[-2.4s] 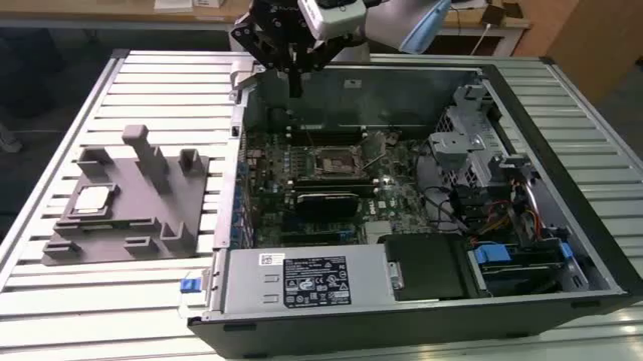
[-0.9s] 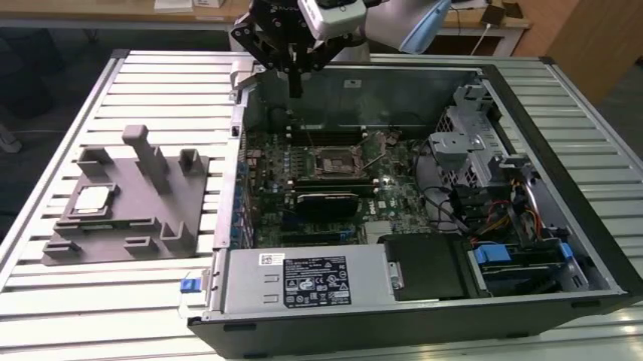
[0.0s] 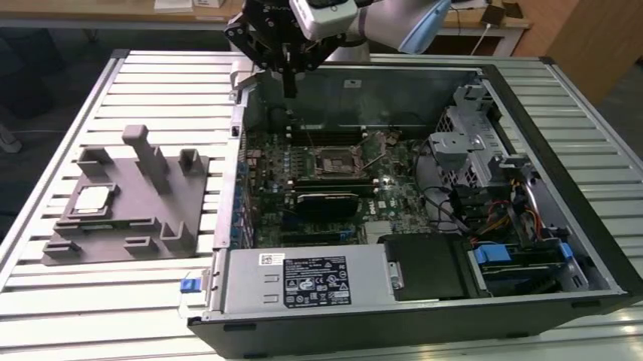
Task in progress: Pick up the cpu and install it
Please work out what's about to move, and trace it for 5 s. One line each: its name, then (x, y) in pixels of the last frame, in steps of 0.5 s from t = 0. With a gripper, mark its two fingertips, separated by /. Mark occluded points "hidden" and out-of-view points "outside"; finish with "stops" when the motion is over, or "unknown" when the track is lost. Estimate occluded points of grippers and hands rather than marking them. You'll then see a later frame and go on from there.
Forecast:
gripper: (292, 102)/(292, 102) (287, 102)/(287, 102) (282, 102)/(282, 102) (277, 102)/(277, 102) (272, 102)/(272, 102) (265, 102)/(265, 102) (256, 102)/(256, 102) (245, 102)/(244, 102) (232, 102)/(232, 102) (220, 102)/(219, 102) (207, 103)/(207, 103)

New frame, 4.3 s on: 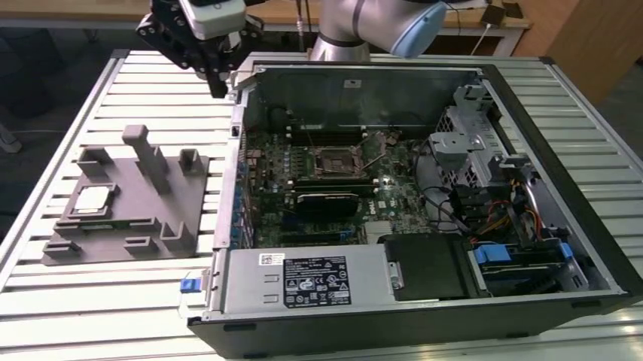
gripper: (224, 102)/(224, 102) (212, 103)/(212, 103) (200, 103)/(199, 103) (186, 103)/(186, 103) (173, 103)/(173, 103) (160, 104)/(160, 104) (149, 104)/(148, 104) (138, 105)/(137, 105) (128, 106)/(128, 106) (121, 108)/(121, 108) (117, 110)/(116, 110)

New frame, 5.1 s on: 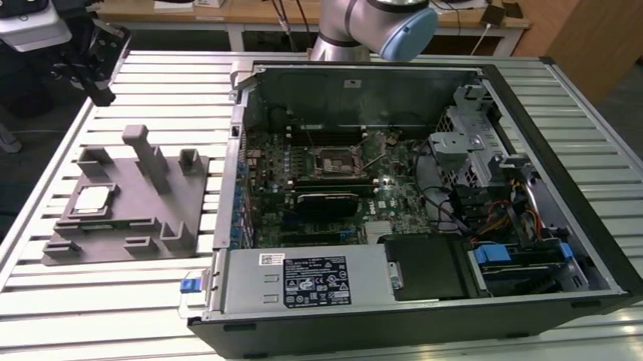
gripper: (116, 110)/(115, 110) (112, 113)/(111, 113) (109, 116)/(108, 116) (106, 119)/(105, 119) (101, 122)/(101, 122) (96, 126)/(96, 126) (92, 130)/(92, 130) (89, 133)/(88, 133) (86, 136)/(86, 136) (83, 140)/(82, 140) (81, 143)/(81, 143)

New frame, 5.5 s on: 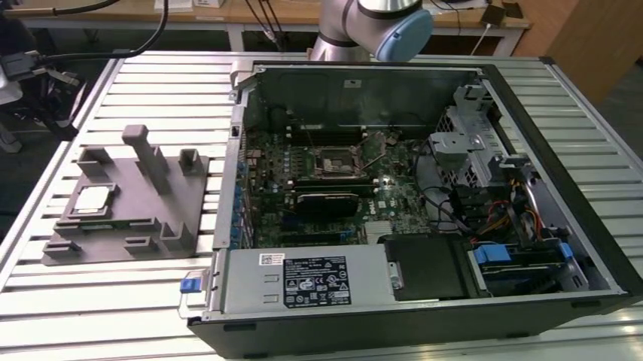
gripper: (80, 143)/(79, 143) (79, 144)/(79, 144) (79, 144)/(78, 144) (76, 146)/(76, 146) (76, 150)/(76, 150) (78, 155)/(77, 155) (80, 160)/(79, 160) (79, 165)/(79, 165) (81, 169)/(80, 169) (83, 173)/(82, 173) (85, 177)/(85, 177)

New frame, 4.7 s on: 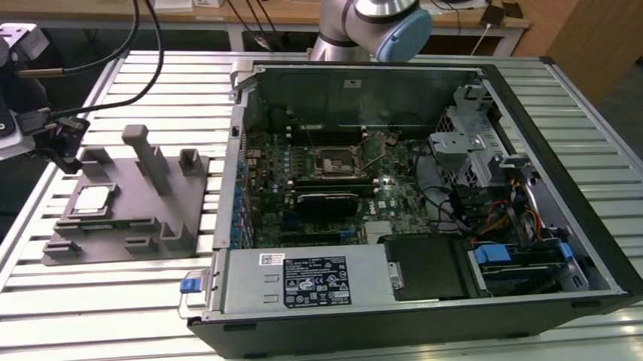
gripper: (84, 175)/(83, 175) (86, 179)/(86, 179) (88, 183)/(88, 183) (90, 187)/(89, 187) (92, 191)/(91, 191) (94, 194)/(94, 194) (96, 197)/(95, 197) (98, 200)/(98, 200) stops

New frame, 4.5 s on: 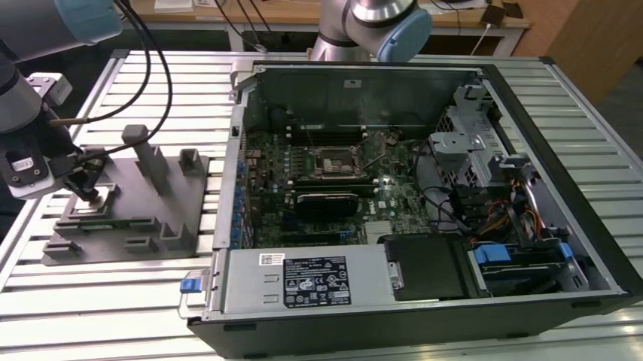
gripper: (100, 201)/(99, 201) (100, 201)/(99, 201) (103, 201)/(96, 201) (110, 201)/(89, 200) (114, 200)/(84, 200) stops

